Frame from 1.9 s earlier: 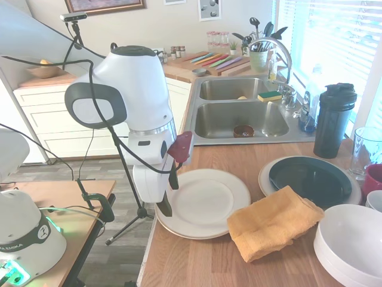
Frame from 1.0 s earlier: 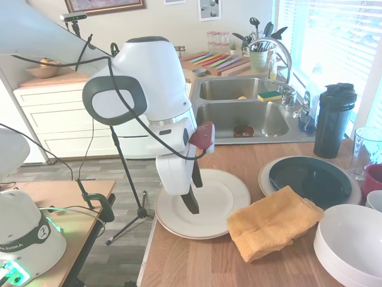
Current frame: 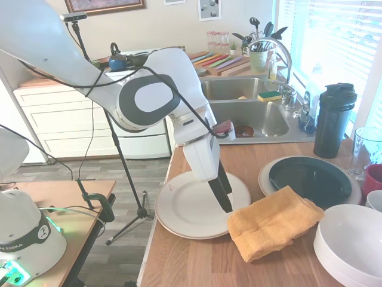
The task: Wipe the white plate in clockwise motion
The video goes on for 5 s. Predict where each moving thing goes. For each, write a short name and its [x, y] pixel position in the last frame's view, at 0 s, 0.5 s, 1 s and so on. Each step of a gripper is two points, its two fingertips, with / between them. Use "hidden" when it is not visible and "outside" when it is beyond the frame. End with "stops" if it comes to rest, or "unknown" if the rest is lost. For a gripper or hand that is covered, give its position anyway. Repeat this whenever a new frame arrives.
folded orange towel: [273, 223] [274, 223] [274, 223] [275, 224] [276, 223] [276, 223] [280, 210] [265, 171] [219, 155] [207, 170] [196, 184]
gripper: [229, 208]/[229, 190] [246, 225]/[246, 207] [257, 228]/[260, 209] [257, 228]/[260, 208] [259, 222]/[261, 211] [261, 219]/[262, 214] [268, 201]/[268, 201] [256, 152]/[256, 152] [204, 143]/[204, 143] [183, 154]/[183, 154] [183, 174]/[183, 174]

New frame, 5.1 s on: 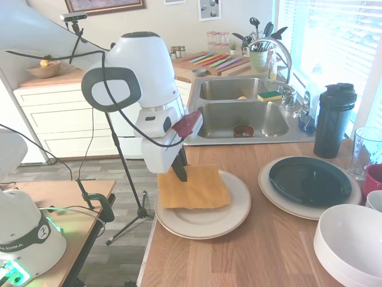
folded orange towel: [193, 187] [209, 191] [224, 203] [218, 208] [202, 201] [201, 193] [213, 189] [225, 202] [227, 214] [211, 217] [192, 206]
gripper: [185, 177]/[185, 177] [199, 184]/[199, 184] [217, 194]/[217, 194] [212, 200]/[212, 200] [191, 191]/[191, 191] [183, 177]/[183, 177] [203, 178]/[203, 178] [219, 192]/[219, 192] [219, 203]/[219, 203] [199, 204]/[199, 204] [180, 195]/[180, 195]

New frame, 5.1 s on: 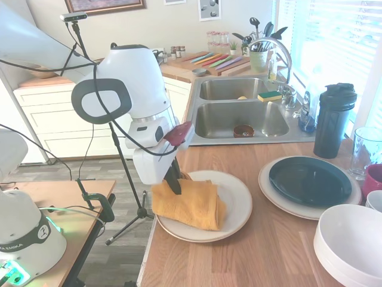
folded orange towel: [189, 203] [199, 194] [212, 190] [225, 208] [218, 221] [204, 213] [200, 198] [208, 193] [219, 193] [232, 176] [239, 150]
gripper: [179, 190]/[179, 190] [182, 178]/[182, 178] [205, 180]/[205, 180] [219, 198]/[219, 198] [208, 209]/[208, 209] [191, 202]/[191, 202] [189, 182]/[189, 182] [206, 186]/[206, 186] [211, 187]/[211, 187] [224, 162]/[224, 162] [234, 140]/[234, 140]

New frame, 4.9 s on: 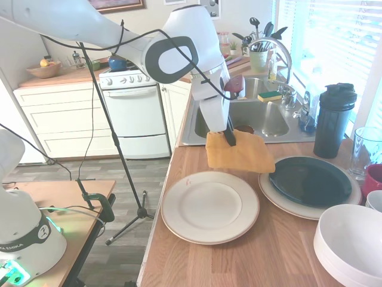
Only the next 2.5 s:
folded orange towel: [239, 152] [236, 145] [229, 148] [222, 151] stops
gripper: [233, 141]/[233, 141] [232, 135]/[232, 135] [221, 142]/[221, 142] [215, 143]/[215, 143] [215, 142]/[215, 142] [216, 142]/[216, 139]

